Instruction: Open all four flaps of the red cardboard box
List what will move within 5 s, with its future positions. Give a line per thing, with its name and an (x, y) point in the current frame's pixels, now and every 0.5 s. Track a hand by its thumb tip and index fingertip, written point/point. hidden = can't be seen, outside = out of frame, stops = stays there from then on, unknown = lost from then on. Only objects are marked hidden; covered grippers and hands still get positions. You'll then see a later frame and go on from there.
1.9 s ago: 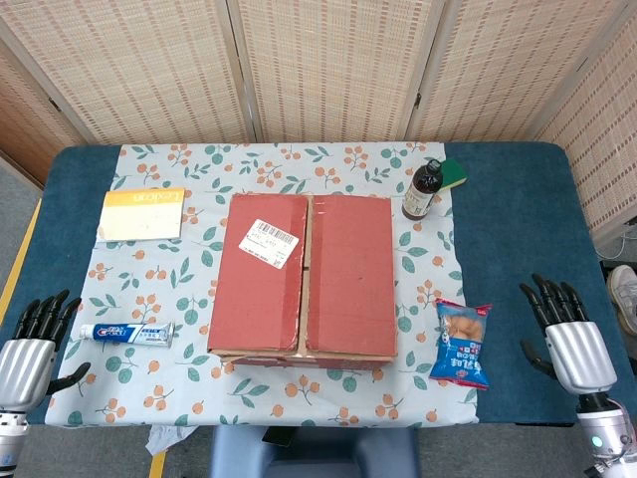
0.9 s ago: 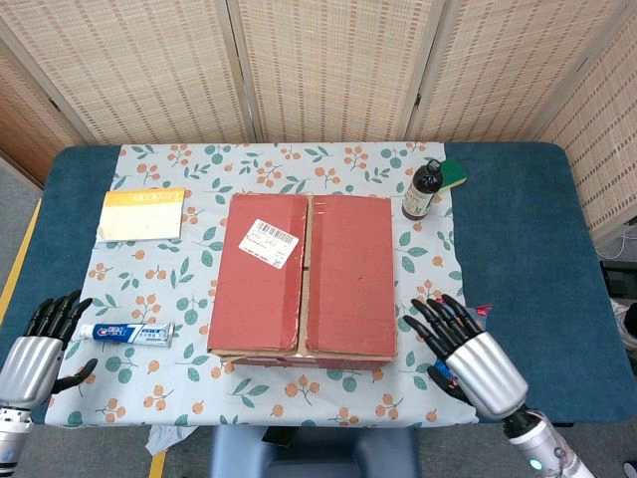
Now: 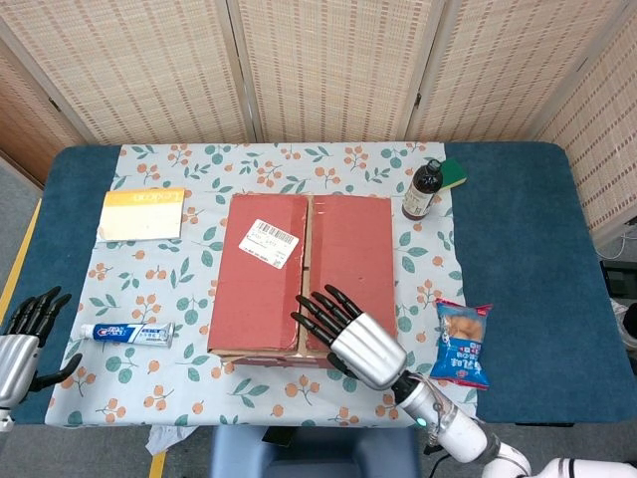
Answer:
red cardboard box: (305, 280) (305, 280) (305, 280) (305, 278) (319, 275) (319, 278) stops
left robot hand: (81, 355)/(71, 295) (70, 357)/(56, 298) (69, 358)/(55, 299) (76, 361)/(65, 302) (81, 362)/(72, 304) (91, 366)/(86, 308) (117, 372)/(117, 313) (166, 380)/(177, 319) (217, 385)/(240, 324) (261, 368)/(289, 315) (271, 356)/(298, 305)
right robot hand: (328, 356)/(292, 315) (310, 350)/(272, 308) (315, 347)/(277, 299) (339, 345)/(310, 294) (397, 343)/(385, 297) (455, 359)/(458, 313) (481, 363)/(488, 314) (487, 358)/(494, 306) (496, 365)/(507, 313) (518, 366)/(541, 315) (528, 364)/(555, 312)

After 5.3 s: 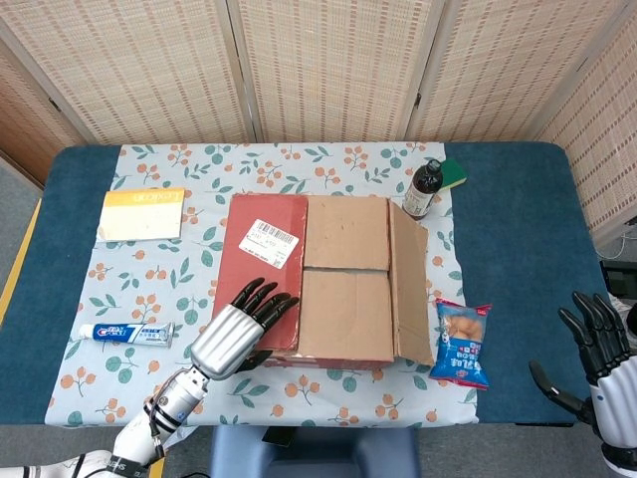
red cardboard box: (320, 281) (320, 280) (320, 279) (319, 277) (316, 276) (300, 276) stops
left robot hand: (273, 351)/(299, 299) (267, 347)/(295, 289) (261, 340)/(290, 282) (250, 325)/(276, 270) (228, 310)/(245, 258) (176, 295)/(183, 242) (127, 315)/(126, 261) (116, 347)/(112, 294) (110, 353)/(106, 301) (96, 351)/(90, 296) (80, 348)/(68, 292)
right robot hand: (532, 361)/(559, 310) (533, 359)/(562, 306) (530, 357)/(557, 303) (526, 355)/(550, 300) (524, 355)/(548, 302) (519, 358)/(541, 303) (492, 345)/(499, 290) (438, 310)/(429, 254) (395, 294)/(376, 240) (364, 280)/(343, 228) (352, 271)/(333, 221)

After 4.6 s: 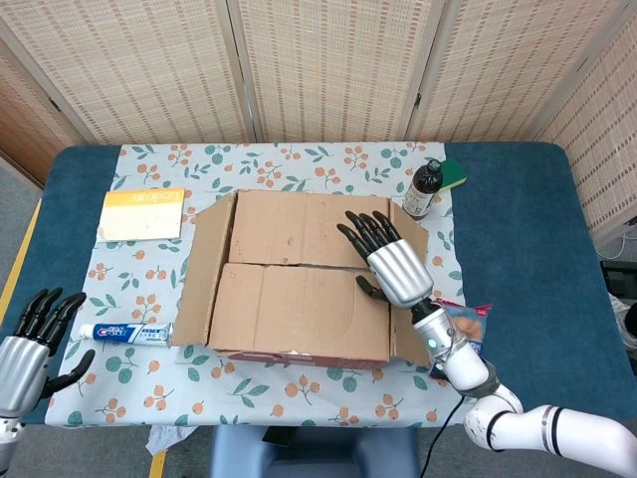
red cardboard box: (304, 279) (304, 279) (304, 279) (304, 275) (305, 261) (304, 268) (304, 278) (304, 278) (304, 278) (304, 281) (303, 285)
left robot hand: (93, 351)/(86, 295) (77, 348)/(63, 291) (73, 343)/(58, 287) (70, 339)/(54, 282) (66, 334)/(50, 276) (69, 331)/(54, 275) (74, 330)/(60, 275) (76, 330)/(62, 274) (76, 329)/(63, 273) (81, 328)/(69, 272) (87, 329)/(79, 274)
right robot hand: (358, 277)/(337, 225) (351, 269)/(332, 219) (351, 239)/(337, 182) (358, 202)/(348, 139) (383, 157)/(378, 95) (374, 198)/(368, 135) (354, 261)/(346, 201) (348, 287)/(341, 230) (346, 299)/(335, 240) (351, 326)/(333, 252) (358, 397)/(327, 304)

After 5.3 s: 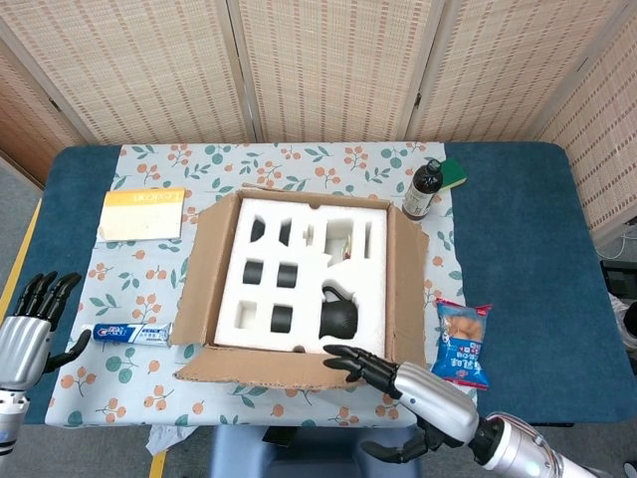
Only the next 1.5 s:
red cardboard box: (302, 289) (303, 300) stops
left robot hand: (89, 331)/(81, 275) (89, 331)/(81, 275) (93, 335)/(86, 279) (101, 339)/(99, 285)
right robot hand: (362, 445)/(324, 348) (388, 458)/(353, 361) (441, 363)/(419, 306) (514, 340)/(518, 284)

